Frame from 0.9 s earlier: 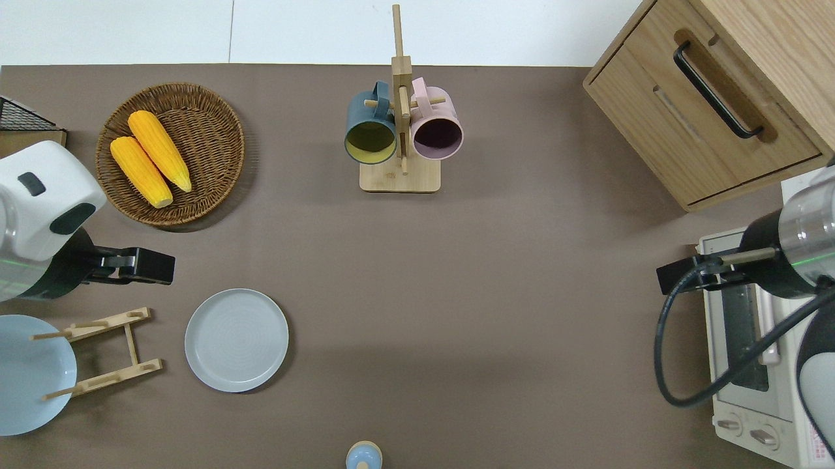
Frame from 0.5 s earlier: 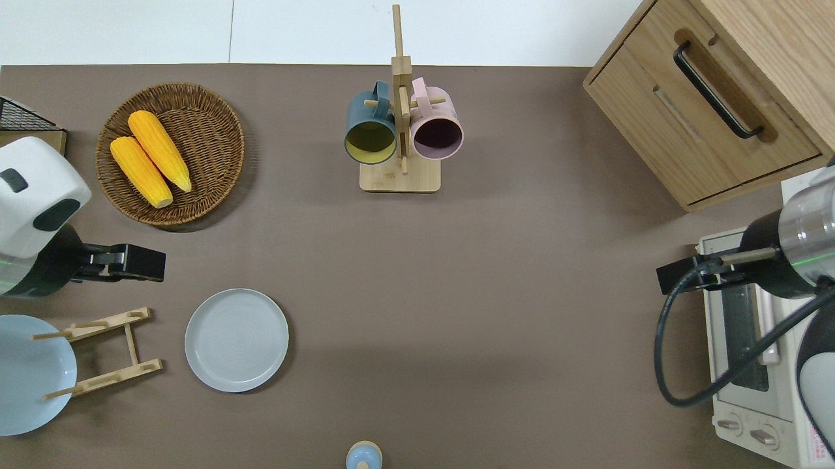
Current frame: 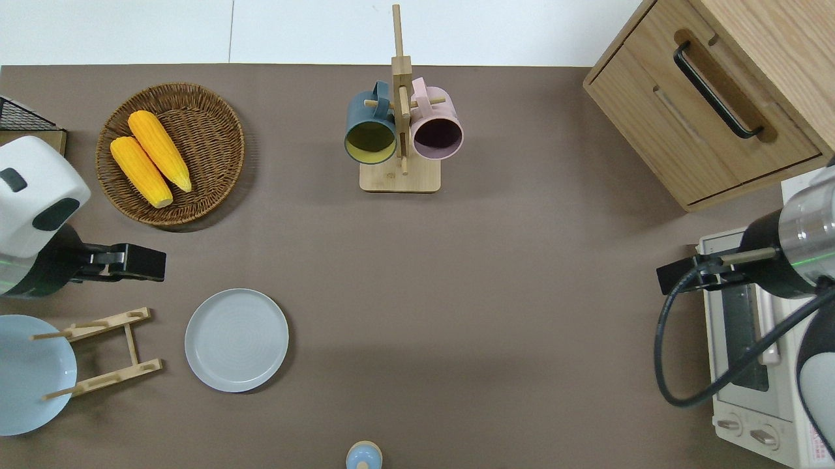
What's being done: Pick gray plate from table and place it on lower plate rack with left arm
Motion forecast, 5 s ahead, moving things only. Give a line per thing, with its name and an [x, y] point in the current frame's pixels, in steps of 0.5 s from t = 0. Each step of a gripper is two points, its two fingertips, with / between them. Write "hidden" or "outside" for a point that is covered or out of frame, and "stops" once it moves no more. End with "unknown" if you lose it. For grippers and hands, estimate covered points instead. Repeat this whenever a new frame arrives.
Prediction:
gray plate: [236, 340] [236, 340] [236, 340] [236, 340] [236, 340] [236, 340] [236, 330] [210, 315] [148, 329] [79, 351] [72, 356]
robot's left gripper: [160, 273]/[85, 276] [172, 277]/[100, 279] [191, 285]/[128, 288] [190, 313]/[135, 316] [204, 335]/[152, 338] [214, 341]/[166, 343] [196, 336]/[189, 336] [160, 319]/[156, 319] [68, 337]/[61, 338] [5, 357]/outside [15, 363]/[8, 365]

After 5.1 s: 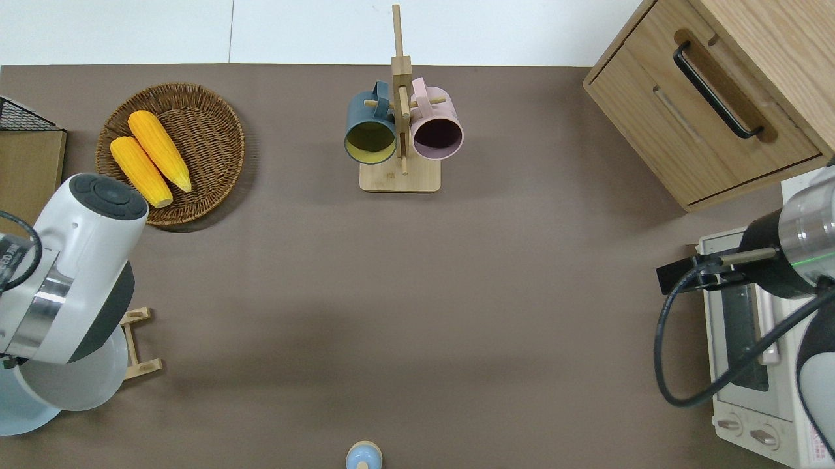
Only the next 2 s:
gray plate: [73, 356] [96, 352] stops
robot's left gripper: [17, 363]/[10, 364] [38, 358]/[19, 362] [122, 313]/[51, 330] [197, 266]/[125, 285] [207, 259]/[130, 264]

